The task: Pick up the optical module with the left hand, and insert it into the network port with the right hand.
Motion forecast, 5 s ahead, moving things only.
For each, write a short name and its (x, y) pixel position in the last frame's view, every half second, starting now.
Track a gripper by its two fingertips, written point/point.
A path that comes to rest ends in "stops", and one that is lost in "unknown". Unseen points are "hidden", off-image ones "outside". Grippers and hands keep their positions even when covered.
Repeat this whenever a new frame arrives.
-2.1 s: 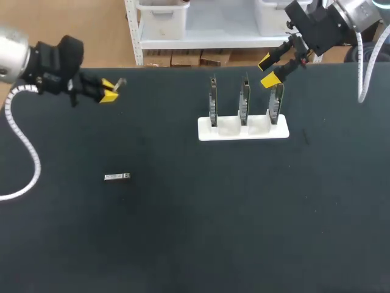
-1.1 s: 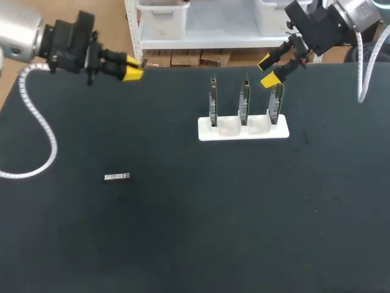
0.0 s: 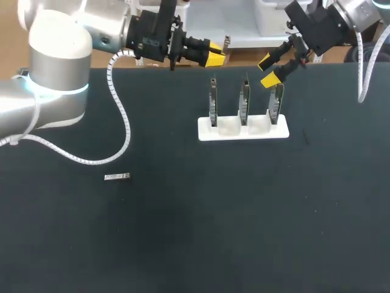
silver optical module: (225, 46) (222, 44) (220, 40) (233, 44) (244, 49) (250, 56) (254, 58) (253, 58) (253, 60) stops
robot's left gripper: (223, 55)/(223, 59) (217, 51)/(216, 55) (219, 50)/(220, 53) (237, 57)/(238, 60) (244, 58)/(245, 61) (249, 66)/(250, 69) (253, 68)/(254, 71) (251, 67)/(252, 70) (252, 70)/(253, 73) stops

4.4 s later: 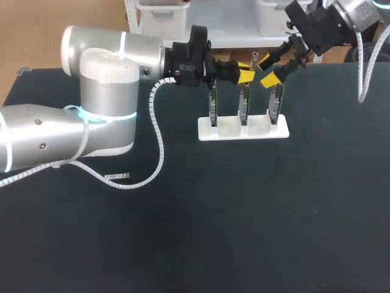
robot's right gripper: (264, 84)/(261, 68) (264, 84)/(261, 68) (264, 84)/(261, 68) (266, 81)/(264, 65) (267, 76)/(263, 57) (264, 72)/(259, 52) (256, 70)/(249, 50) stops

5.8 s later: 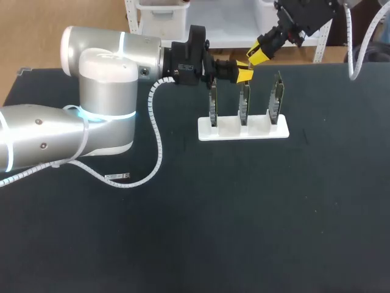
robot's left gripper: (250, 71)/(251, 74) (249, 67)/(252, 78) (249, 60)/(254, 82) (240, 53)/(246, 78) (236, 56)/(241, 81) (235, 60)/(241, 84) (235, 63)/(241, 87) stops

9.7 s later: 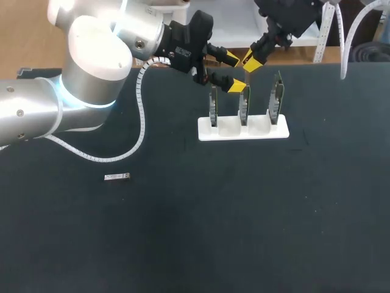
robot's right gripper: (247, 68)/(246, 65) (247, 69)/(246, 66) (247, 68)/(246, 65) (246, 71)/(245, 68) (247, 73)/(246, 66) (251, 74)/(248, 55) (262, 72)/(260, 52) (264, 66)/(263, 60) (255, 61)/(255, 61) (249, 57)/(249, 57) (246, 59)/(246, 59)

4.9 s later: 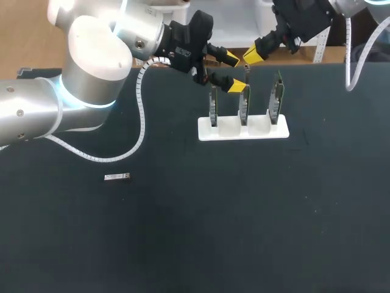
silver optical module: (247, 75) (247, 76) (247, 80) (247, 83) (247, 84) stops
robot's right gripper: (246, 59)/(246, 59) (246, 63)/(246, 63) (245, 66)/(245, 66) (245, 71)/(245, 70) (246, 73)/(245, 73) (245, 75)/(245, 75) (244, 75)/(244, 75) (244, 77)/(244, 77) (244, 77)/(244, 77) (246, 63)/(246, 63) (280, 56)/(280, 56)

